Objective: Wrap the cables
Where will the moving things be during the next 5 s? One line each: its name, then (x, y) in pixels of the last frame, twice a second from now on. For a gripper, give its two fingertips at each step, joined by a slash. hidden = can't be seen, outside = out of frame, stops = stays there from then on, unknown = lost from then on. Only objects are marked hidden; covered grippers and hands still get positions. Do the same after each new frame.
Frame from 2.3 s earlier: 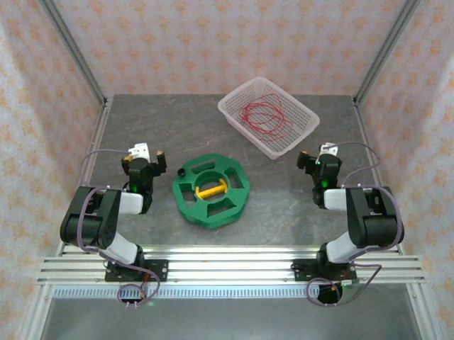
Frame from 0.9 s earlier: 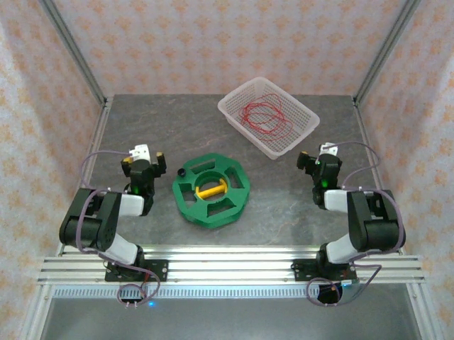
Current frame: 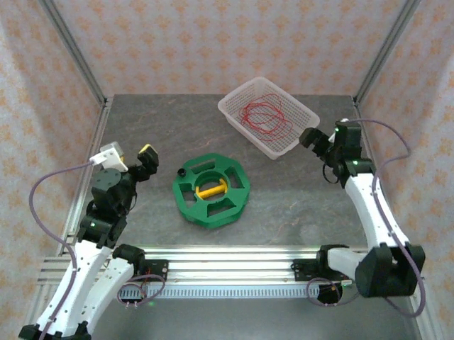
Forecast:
red cable: (265, 118) (266, 116) (267, 113) (268, 110) (272, 110) (276, 109) (281, 118) (282, 116) (281, 117) (279, 118) (278, 120)
robot's left gripper: (122, 155)/(148, 146) (142, 173)/(163, 161) (151, 177)/(171, 166) (161, 164)/(179, 153) (170, 159)/(187, 148) (204, 132)/(217, 124) (229, 124)/(236, 117) (234, 129)/(239, 123) (246, 123)/(255, 115) (254, 126)/(263, 117) (245, 108)/(254, 99)
robot's right gripper: (305, 136)/(326, 150) (274, 114)/(286, 127) (268, 117)/(273, 123) (274, 107)/(274, 107) (279, 108)/(279, 108) (287, 114)/(287, 114) (297, 128)/(297, 128) (298, 120)/(298, 120) (297, 122)/(297, 122) (288, 130)/(289, 130) (289, 137)/(289, 137)

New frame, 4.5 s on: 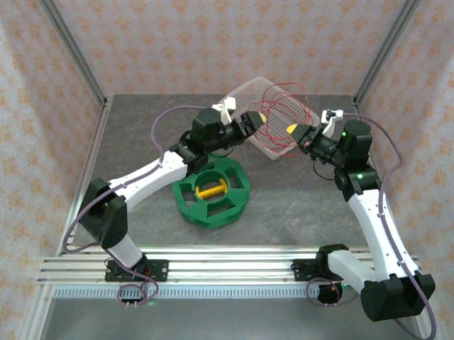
red cable: (279, 118) (278, 120) (282, 124) (281, 125) (275, 122) (275, 120) (273, 116) (271, 115) (269, 117) (267, 119) (265, 118)
robot's left gripper: (255, 126)/(264, 118) (244, 108)/(253, 98) (250, 125)/(261, 118) (251, 124)/(252, 123) (245, 108)/(245, 108) (244, 106)/(244, 106) (242, 93)/(242, 93) (242, 96)/(242, 96) (244, 101)/(244, 101) (245, 100)/(245, 100) (246, 96)/(246, 96)
robot's right gripper: (288, 129)/(289, 129) (289, 137)/(289, 137) (288, 141)/(288, 141) (288, 142)/(288, 142) (291, 149)/(291, 149) (292, 153)/(293, 153) (288, 151)/(299, 166) (301, 147)/(313, 160) (278, 135)/(284, 139) (275, 129)/(285, 133) (269, 121)/(279, 124)

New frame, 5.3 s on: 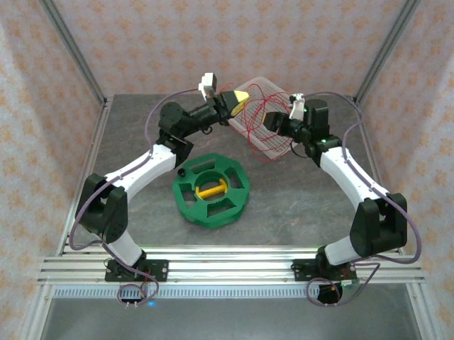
red cable: (262, 118) (261, 116) (262, 114) (269, 114) (279, 116) (278, 115) (277, 116) (278, 118) (272, 111) (267, 109) (266, 113)
robot's left gripper: (247, 95)/(247, 95) (247, 94)/(247, 94) (247, 94)/(247, 94) (233, 96)/(234, 94) (238, 119)/(252, 114) (265, 130)/(268, 130) (248, 117)/(248, 117) (235, 111)/(235, 111) (250, 118)/(250, 118) (238, 116)/(238, 116) (225, 99)/(225, 99)
robot's right gripper: (264, 117)/(273, 120) (260, 115)/(268, 116) (257, 113)/(258, 114) (284, 121)/(284, 121) (300, 128)/(300, 128) (297, 125)/(297, 125) (294, 126)/(294, 126) (289, 128)/(289, 128) (280, 115)/(280, 115) (277, 121)/(277, 121) (276, 139)/(276, 139)

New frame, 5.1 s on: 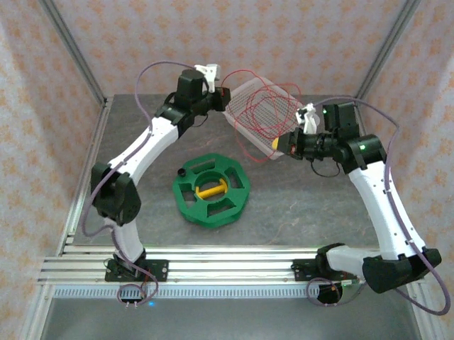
red cable: (266, 113) (274, 121) stops
green cable spool: (211, 191) (211, 191) (211, 191) (211, 191) (211, 191) (216, 187) (212, 165) (210, 151) (210, 150) (209, 152) (209, 159)
robot's left gripper: (229, 92)/(229, 92) (241, 108)/(254, 105) (212, 105)/(231, 100) (170, 161)/(192, 152) (172, 195)/(185, 181) (184, 184)/(184, 184) (181, 135)/(181, 135) (213, 134)/(213, 134) (217, 137)/(217, 137) (209, 135)/(225, 138) (187, 137)/(217, 139)
robot's right gripper: (274, 146)/(274, 146) (278, 150)/(278, 150) (286, 144)/(286, 144) stops

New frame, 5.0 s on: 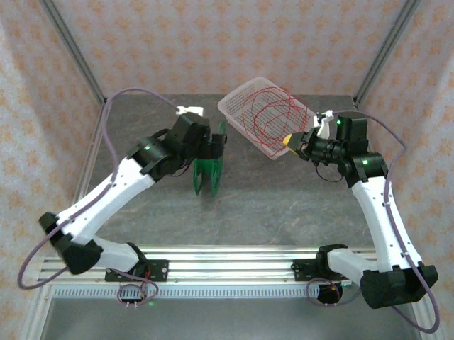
red cable: (274, 118) (273, 119) (273, 119) (276, 120) (280, 121) (282, 120) (285, 119) (279, 124) (273, 127) (266, 129) (260, 132)
robot's left gripper: (187, 137)/(217, 139) (179, 145)/(209, 146) (231, 133)/(254, 137) (250, 126)/(270, 128) (267, 136)/(282, 135) (281, 138)/(281, 138) (275, 128)/(275, 128) (245, 149)/(245, 149) (219, 143)/(220, 143) (199, 139)/(201, 139) (195, 134)/(202, 133)
robot's right gripper: (285, 142)/(285, 142) (285, 144)/(285, 144) (285, 147)/(285, 147) (287, 149)/(287, 149) (289, 147)/(289, 147) (292, 147)/(292, 147) (305, 153)/(305, 153) (299, 156)/(299, 156) (273, 165)/(273, 165) (277, 164)/(277, 164) (275, 169)/(275, 169)

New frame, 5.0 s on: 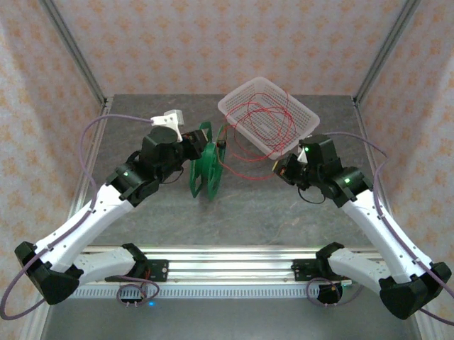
red cable: (260, 132) (259, 131) (259, 130) (259, 130) (259, 130) (257, 128) (251, 127) (247, 125) stops
robot's left gripper: (195, 134)/(202, 133) (173, 141)/(200, 136) (174, 145)/(197, 140) (177, 148)/(201, 143) (176, 149)/(201, 144) (179, 153)/(203, 150) (181, 153)/(201, 149) (182, 145)/(204, 145) (190, 144)/(206, 146) stops
robot's right gripper: (275, 169)/(275, 169) (272, 158)/(272, 158) (271, 157)/(271, 157) (270, 156)/(270, 156) (270, 155)/(270, 155) (268, 149)/(268, 149) (256, 145)/(256, 145) (252, 142)/(252, 142) stops

